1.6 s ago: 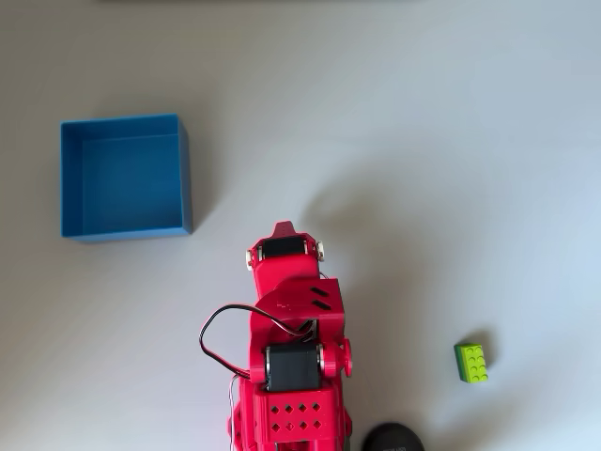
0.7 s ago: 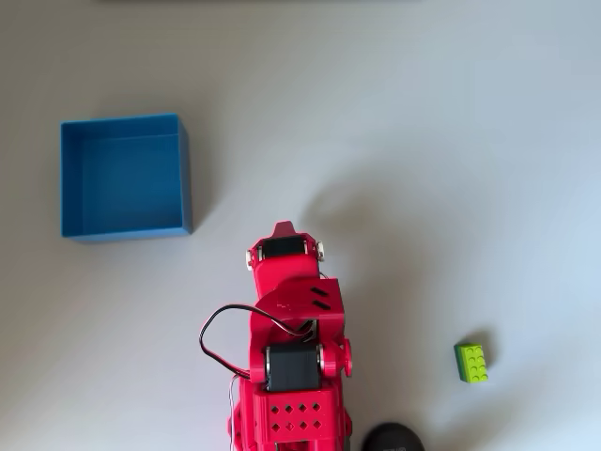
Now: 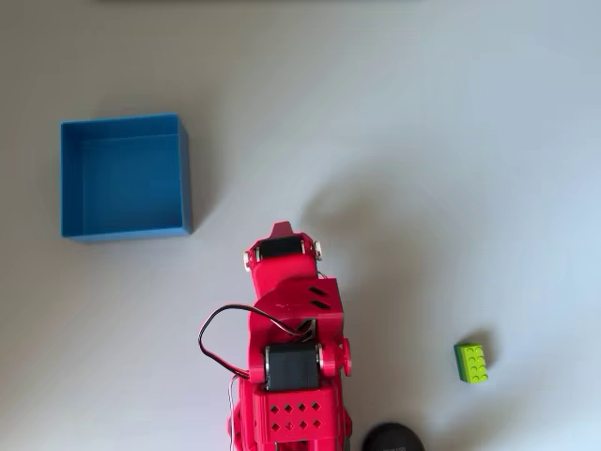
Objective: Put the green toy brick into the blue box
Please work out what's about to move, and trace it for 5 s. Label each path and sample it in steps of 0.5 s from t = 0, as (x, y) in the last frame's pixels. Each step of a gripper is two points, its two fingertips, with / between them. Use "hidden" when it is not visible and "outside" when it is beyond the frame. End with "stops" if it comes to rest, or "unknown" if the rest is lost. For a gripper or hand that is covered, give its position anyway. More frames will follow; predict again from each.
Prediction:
red robot gripper: (281, 223)/(283, 228) (291, 216)/(292, 222) (300, 209)/(301, 215) (369, 195)/(367, 202) (456, 209)/(438, 243) (481, 297)/(441, 321) (489, 345)/(441, 363) (489, 361)/(445, 376) (484, 363)/(448, 375) (478, 363)/(449, 372) (472, 362)/(450, 370)

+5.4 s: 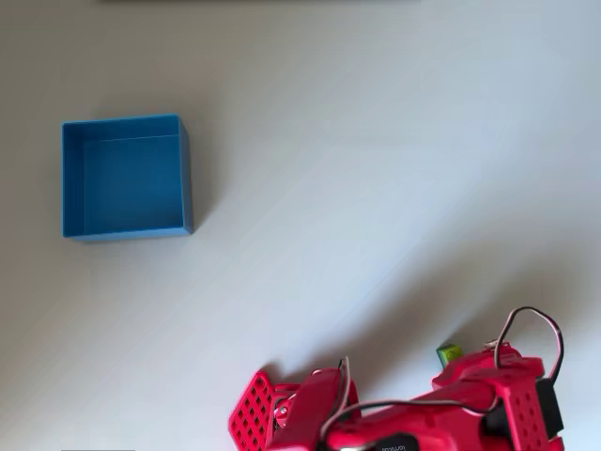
green toy brick: (455, 362) (445, 294) hidden hidden hidden hidden hidden hidden hidden hidden hidden
red robot gripper: (469, 360)/(446, 370) (457, 288)/(439, 305) (343, 233)/(336, 252) (229, 177)/(232, 198) (137, 148)/(147, 169) (102, 152)/(115, 172) (108, 151)/(121, 171) (113, 156)/(130, 182) (111, 151)/(134, 183) (105, 134)/(126, 164) (191, 168)/(202, 186)

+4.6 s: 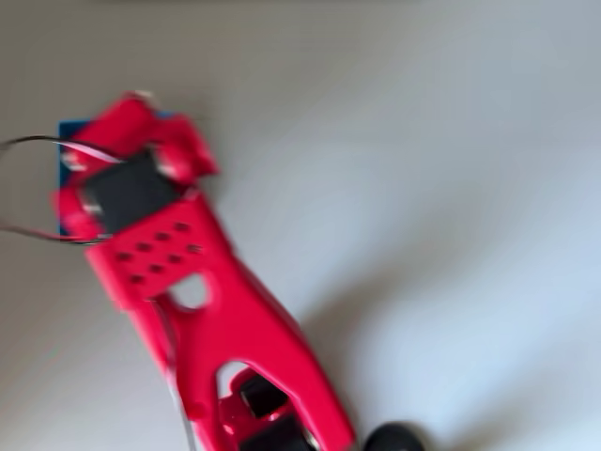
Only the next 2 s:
red robot gripper: (104, 131)/(124, 160) (213, 177)/(222, 193) (279, 208)/(281, 215) (280, 216)/(283, 222) (282, 223)/(284, 228)

